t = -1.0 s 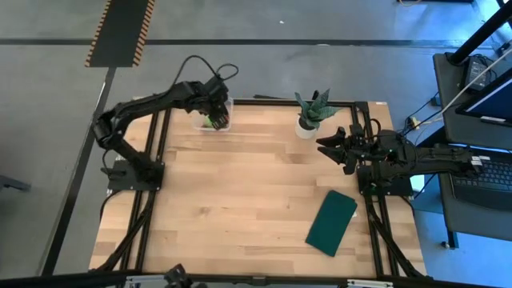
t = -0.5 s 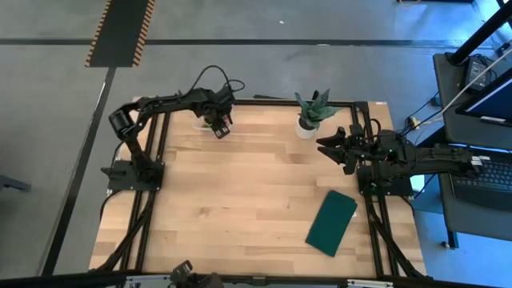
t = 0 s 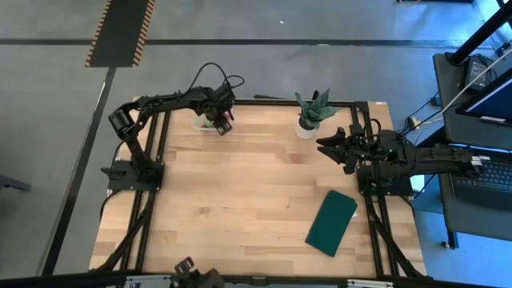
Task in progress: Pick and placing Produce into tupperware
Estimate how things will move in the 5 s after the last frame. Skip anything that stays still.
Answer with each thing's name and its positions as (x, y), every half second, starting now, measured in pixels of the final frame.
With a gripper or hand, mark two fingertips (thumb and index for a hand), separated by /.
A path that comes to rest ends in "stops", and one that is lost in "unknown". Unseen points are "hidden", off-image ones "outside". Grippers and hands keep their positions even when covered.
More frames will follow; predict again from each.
robot's left gripper: (218, 116)/(221, 121) (216, 115)/(221, 121) (224, 101)/(230, 110) (201, 86)/(204, 100) (187, 105)/(189, 119) (180, 118)/(182, 131) (189, 129)/(192, 140) (199, 135)/(201, 146) stops
robot's right gripper: (318, 148)/(316, 141) (318, 148)/(316, 141) (318, 148)/(317, 141) (326, 141)/(324, 131) (333, 144)/(333, 133) (328, 138)/(331, 128) (320, 148)/(322, 138) (321, 154)/(323, 144) (320, 152)/(322, 142) (325, 149)/(328, 139) (323, 149)/(327, 139)

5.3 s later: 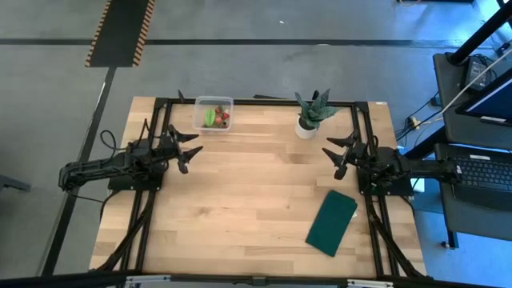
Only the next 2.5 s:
human hand: outside outside outside outside (498, 231)/(489, 223) (479, 218)/(470, 208)

